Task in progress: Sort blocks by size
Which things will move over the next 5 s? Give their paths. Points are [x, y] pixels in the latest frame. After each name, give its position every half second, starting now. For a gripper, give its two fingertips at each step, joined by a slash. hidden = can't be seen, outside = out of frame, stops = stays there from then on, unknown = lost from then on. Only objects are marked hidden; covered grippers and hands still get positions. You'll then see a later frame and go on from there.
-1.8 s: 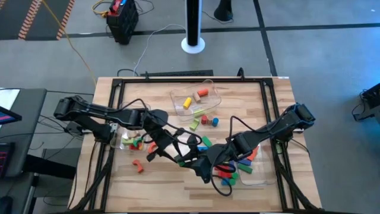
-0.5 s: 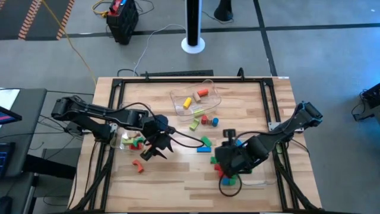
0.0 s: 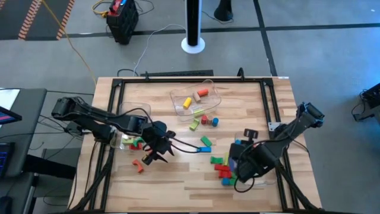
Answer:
robot's left gripper: [173, 156]/[168, 162] [176, 160]/[171, 166] [178, 160]/[173, 167] stops
robot's right gripper: [238, 148]/[239, 144] [242, 151]/[243, 147] [245, 153]/[246, 150] [245, 154]/[246, 150] [243, 152]/[244, 149] [243, 152]/[245, 148] [244, 150]/[247, 144] [236, 150]/[239, 143] [225, 152]/[226, 144] [216, 157]/[216, 150] [215, 160]/[214, 152]

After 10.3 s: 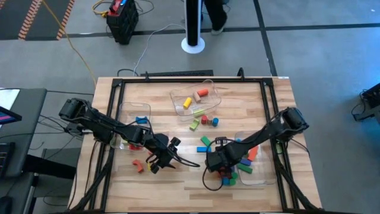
green arch block: hidden hidden hidden hidden [197, 155] [192, 163] [186, 174] [184, 173] stops
robot's left gripper: [180, 162]/[176, 168] [181, 162]/[176, 168] [181, 162]/[176, 168] [183, 159]/[179, 166] [183, 155]/[179, 162] [185, 155]/[180, 162] [185, 160]/[177, 170] [185, 164]/[177, 173] [184, 166]/[178, 172] [183, 167]/[178, 172] [182, 168]/[178, 172]
robot's right gripper: [220, 160]/[219, 153] [222, 157]/[222, 152] [224, 155]/[224, 152] [215, 158]/[214, 155] [200, 163]/[199, 160] [191, 180]/[189, 176] [188, 185]/[186, 182] [185, 183]/[183, 179] stops

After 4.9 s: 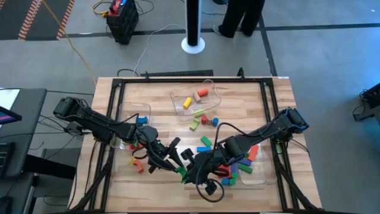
green arch block: [182, 173] [182, 175] [170, 154] [159, 132] [149, 115] hidden hidden hidden hidden hidden hidden
robot's left gripper: [182, 168]/[178, 172] [181, 169]/[177, 172] [181, 162]/[178, 166] [167, 139]/[164, 143] [141, 111]/[142, 116] [128, 114]/[130, 118] [127, 119]/[128, 124] [128, 121]/[130, 126] [129, 120]/[132, 127] [140, 117]/[142, 124] [159, 122]/[158, 130]
robot's right gripper: [185, 183]/[183, 180] [187, 184]/[182, 176] [193, 181]/[187, 170] [205, 169]/[202, 158] [207, 164]/[205, 153] [208, 163]/[205, 153] [208, 164]/[205, 153] [208, 164]/[205, 153] [210, 164]/[207, 153] [216, 165]/[214, 154] [222, 167]/[220, 156]

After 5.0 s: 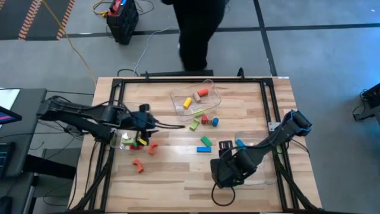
white and black tower fan: hidden hidden [67, 14] [66, 17] [74, 23] [70, 26] [71, 24] [70, 22] [63, 16] [41, 18] [15, 21]
robot's left gripper: [159, 122]/[158, 130] [180, 138]/[177, 146] [194, 157]/[190, 165] [208, 165]/[205, 173] [218, 176]/[215, 184] [205, 165]/[203, 173] [191, 160]/[190, 168] [182, 159]/[181, 167] [181, 160]/[180, 168] stops
robot's right gripper: [222, 167]/[220, 156] [226, 170]/[226, 158] [230, 171]/[229, 160] [231, 175]/[231, 163] [233, 180]/[233, 168] [229, 191]/[228, 179] [227, 189]/[225, 178] [223, 186]/[222, 175] [225, 187]/[224, 176] stops

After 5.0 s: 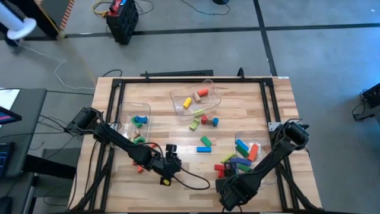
blue cylinder block: hidden hidden hidden [205, 171] [199, 166] [194, 166] [192, 163] [189, 161] [188, 162] [188, 147] [189, 128]
white and black tower fan: [15, 21] [2, 33] hidden [17, 43] [29, 38] stops
robot's left gripper: [181, 162]/[179, 170] [181, 162]/[179, 170] [188, 163]/[186, 171] [193, 159]/[191, 168] [193, 159]/[190, 168] [192, 158]/[189, 166] [192, 160]/[188, 168] [191, 162]/[189, 167] [190, 163]/[188, 168] [189, 156]/[187, 161] [190, 132]/[190, 137]
robot's right gripper: [226, 186]/[226, 175] [226, 185]/[225, 178] [218, 181]/[218, 174] [206, 174]/[205, 166] [200, 169]/[199, 161] [196, 169]/[194, 162] [192, 166]/[190, 159] [192, 165]/[191, 158] [194, 162]/[193, 153] [200, 162]/[200, 151] [209, 168]/[209, 158]

